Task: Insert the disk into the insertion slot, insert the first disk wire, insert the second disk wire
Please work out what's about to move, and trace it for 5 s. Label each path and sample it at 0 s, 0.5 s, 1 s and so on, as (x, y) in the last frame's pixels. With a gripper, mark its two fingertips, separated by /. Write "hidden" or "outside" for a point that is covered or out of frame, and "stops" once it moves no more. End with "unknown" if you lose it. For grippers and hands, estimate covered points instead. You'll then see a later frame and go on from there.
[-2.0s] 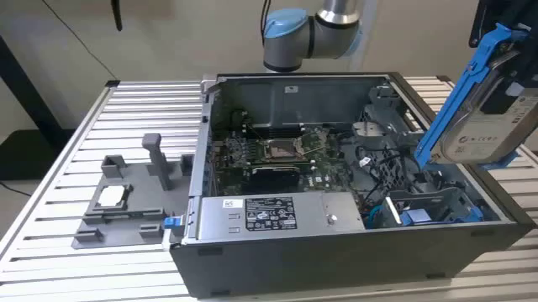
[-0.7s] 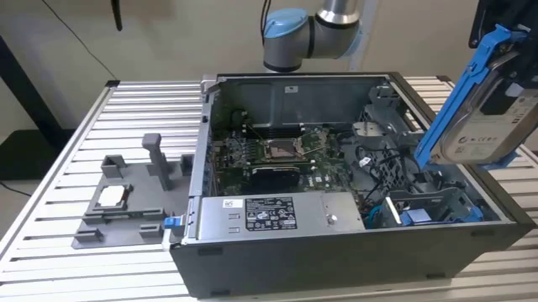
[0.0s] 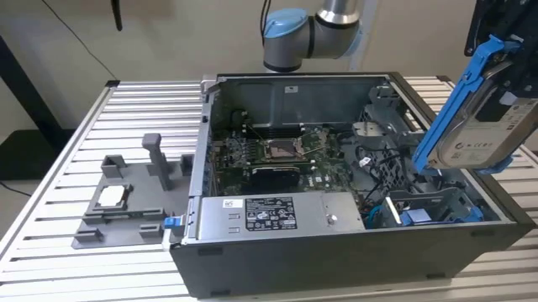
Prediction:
hard disk in blue caddy: (489, 114) (484, 121) (480, 126) (477, 132) (472, 138) (467, 144) (463, 149) (459, 153) (456, 157) (454, 159) (452, 161)
gripper: (470, 108)/(483, 121) (465, 114)/(478, 127) (462, 120)/(474, 133) (457, 124)/(469, 137) (453, 130)/(465, 143) (450, 135)/(461, 149) (448, 141)/(459, 154) (445, 146)/(456, 160) (442, 151)/(452, 164) (440, 154)/(450, 168) (438, 156)/(448, 169)

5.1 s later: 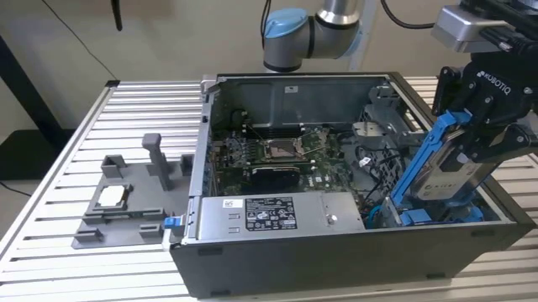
hard disk in blue caddy: (451, 161) (450, 163) (446, 169) (438, 184) (430, 198) (421, 212) (416, 221) stops
gripper: (438, 156)/(447, 169) (435, 157)/(445, 171) (434, 159)/(443, 172) (431, 164)/(440, 177) (428, 168)/(437, 182) (426, 171)/(435, 184) (426, 165)/(440, 186) (429, 159)/(444, 180) (431, 152)/(447, 174) (436, 148)/(451, 169) (444, 146)/(460, 167)

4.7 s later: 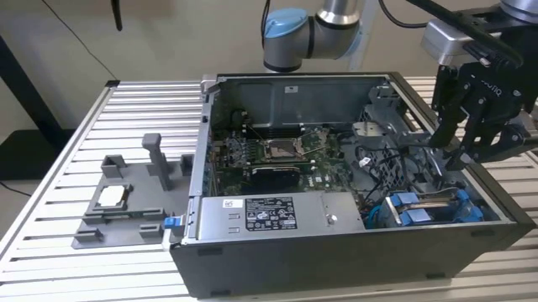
gripper: (439, 147)/(454, 168) (445, 146)/(461, 167) (443, 145)/(460, 166) (440, 145)/(458, 165) (440, 145)/(456, 163) (445, 151)/(450, 157) (449, 157)/(454, 162) (450, 160)/(455, 165) (446, 162)/(451, 166) (442, 164)/(447, 169) (440, 168)/(445, 173)

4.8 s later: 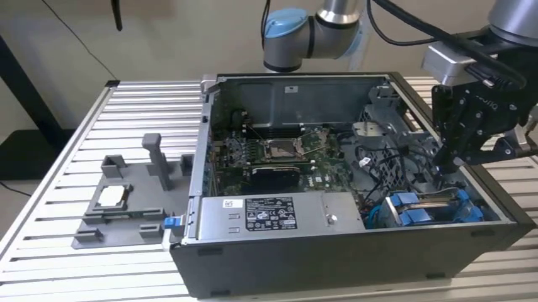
gripper: (441, 166)/(445, 171) (441, 170)/(445, 175) (443, 173)/(447, 178) (443, 176)/(447, 181) (445, 178)/(449, 183) (444, 180)/(448, 185) (443, 182)/(447, 187) (441, 184)/(445, 189) stops

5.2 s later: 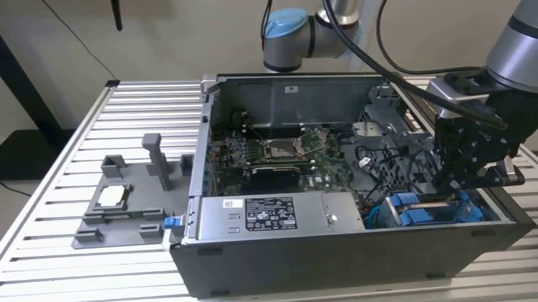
gripper: (439, 188)/(443, 193) (439, 188)/(442, 193) (438, 190)/(441, 195) (436, 188)/(443, 197) (440, 179)/(449, 192) (445, 171)/(455, 184) (447, 165)/(457, 178) (437, 155)/(446, 167) (430, 151)/(439, 163) (423, 148)/(432, 160) (415, 146)/(423, 158)

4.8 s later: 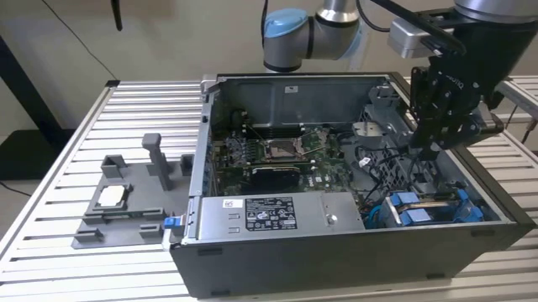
gripper: (418, 147)/(427, 159) (409, 145)/(417, 157) (404, 141)/(412, 153) (401, 142)/(408, 153) (397, 142)/(405, 152) (395, 142)/(403, 152) (396, 145)/(405, 155) (395, 146)/(403, 155) (395, 146)/(403, 156) stops

